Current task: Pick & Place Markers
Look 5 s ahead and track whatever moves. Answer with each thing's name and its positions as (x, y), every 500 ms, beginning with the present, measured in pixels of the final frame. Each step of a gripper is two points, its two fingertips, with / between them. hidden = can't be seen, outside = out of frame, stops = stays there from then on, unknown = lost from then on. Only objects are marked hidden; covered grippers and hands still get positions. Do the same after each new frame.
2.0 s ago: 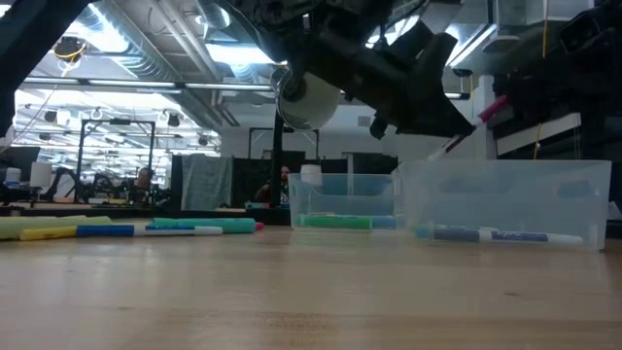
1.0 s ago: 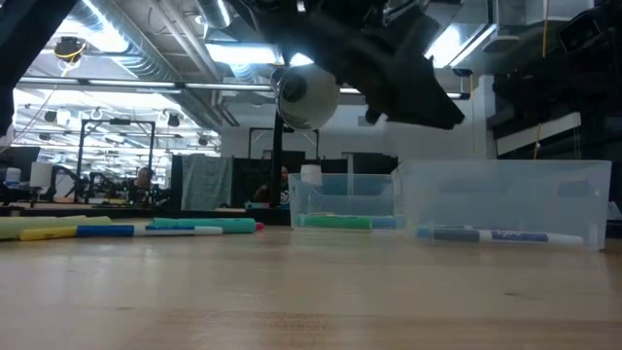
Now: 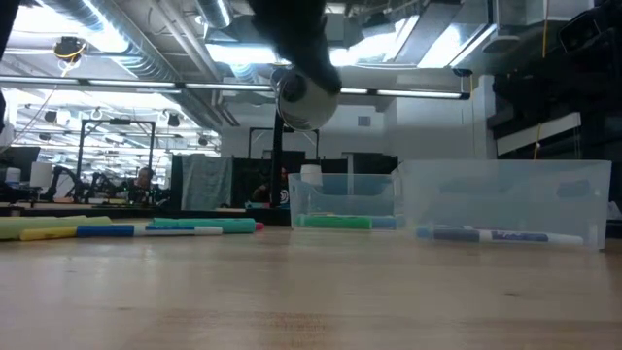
blue marker: (149, 230) (149, 230) (149, 230) (150, 231) (152, 231) (154, 231) (174, 223) (208, 213) (258, 190) (325, 141) (362, 215)
robot's left gripper: (332, 98)/(332, 96) (254, 157)/(252, 158) (175, 199)/(174, 202) (167, 210)/(166, 212) (163, 232)/(163, 235) (158, 242)/(157, 245) (169, 231)/(169, 233) (219, 213)/(219, 214) (272, 189)/(273, 189) (331, 142)/(332, 141) (361, 104)/(361, 104)

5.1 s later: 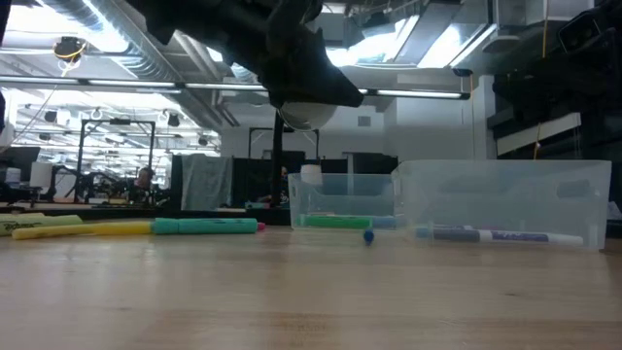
blue marker: (368, 236) (346, 236) (320, 234) (295, 232) (273, 231) (259, 229) (258, 229) (257, 229) (255, 229) (258, 228) (263, 220)
robot's left gripper: (361, 104)/(361, 104) (362, 103)/(362, 103) (361, 106)/(361, 105) (332, 150)/(340, 144) (300, 202)/(314, 203) (273, 234)/(285, 239) (275, 191)/(286, 192) (257, 217)/(268, 218) (253, 219)/(263, 221) (248, 239)/(257, 242) (250, 242)/(253, 243)

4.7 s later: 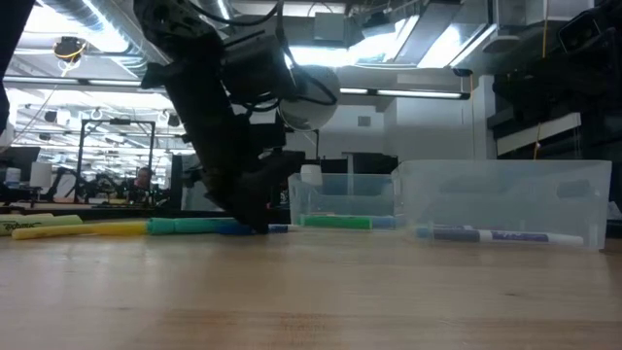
blue marker: (260, 228) (264, 215) (288, 187) (338, 131) (371, 81) (384, 53) (412, 53) (462, 94) (483, 127) (481, 139) hidden
robot's left gripper: (249, 240)/(254, 242) (254, 235)/(257, 237) (285, 191)/(287, 190) (341, 137)/(343, 136) (379, 76)/(381, 74) (388, 41)/(390, 39) (431, 39)/(433, 36) (474, 83)/(476, 82) (481, 136)/(484, 136) (475, 144)/(480, 143) (453, 90)/(461, 88)

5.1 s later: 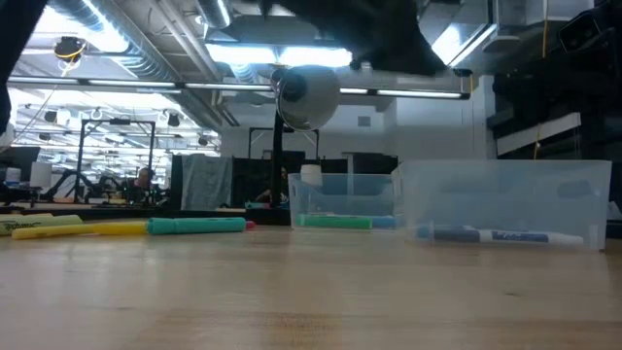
teal highlighter: (196, 226) (196, 226) (196, 226) (200, 226) (204, 226) (219, 218) (250, 197) (320, 149) (366, 88) (371, 64) (369, 70)
pink marker: (204, 226) (204, 226) (204, 226) (206, 226) (209, 226) (211, 226) (213, 227) (215, 227) (222, 228) (227, 231) (232, 232)
robot's left gripper: (436, 71)/(444, 68) (301, 95)/(303, 92) (220, 164)/(223, 170) (175, 204)/(181, 215) (182, 232)/(188, 238) (184, 236)/(187, 238) (232, 205)/(235, 207) (306, 164)/(310, 163) (358, 108)/(362, 105) (370, 74)/(374, 71) (359, 88)/(362, 89)

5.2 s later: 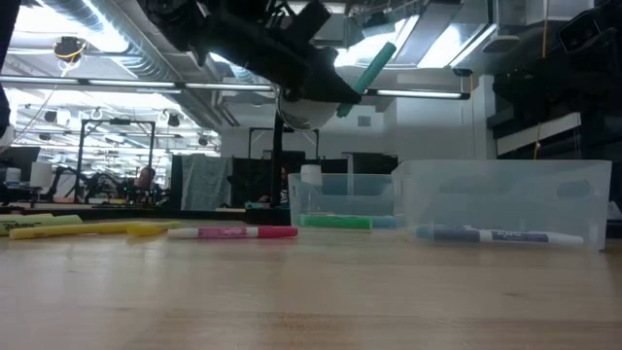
teal highlighter: (366, 80) (354, 114) (348, 120) (345, 125) (355, 112) (366, 104) (359, 140) (347, 170) (336, 220) stops
robot's left gripper: (356, 99)/(359, 100) (340, 130)/(342, 132) (332, 134)/(334, 137) (333, 137)/(334, 140) (334, 133)/(335, 137) (363, 99)/(365, 101) (355, 148)/(357, 150) (331, 163)/(334, 166) (332, 155)/(338, 162) (358, 116)/(360, 121) (331, 123)/(331, 127)

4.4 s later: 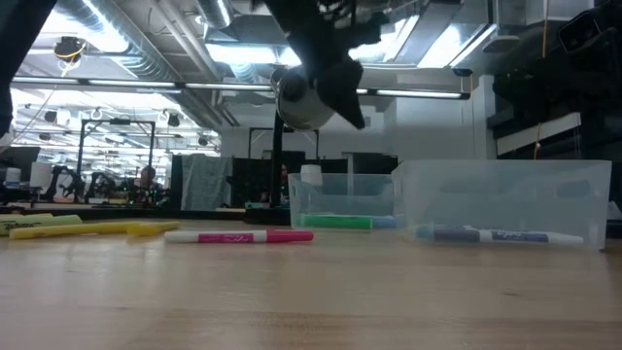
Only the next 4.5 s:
pink marker: (239, 236) (239, 236) (239, 236) (228, 234) (210, 231) (197, 229) (189, 228) (181, 228) stops
robot's left gripper: (356, 121)/(360, 126) (340, 120)/(339, 125) (275, 163)/(275, 169) (243, 213)/(245, 221) (252, 224)/(253, 234) (229, 182)/(235, 192) (185, 219)/(193, 230) (175, 234)/(184, 243) (183, 218)/(188, 227) (182, 217)/(190, 228)

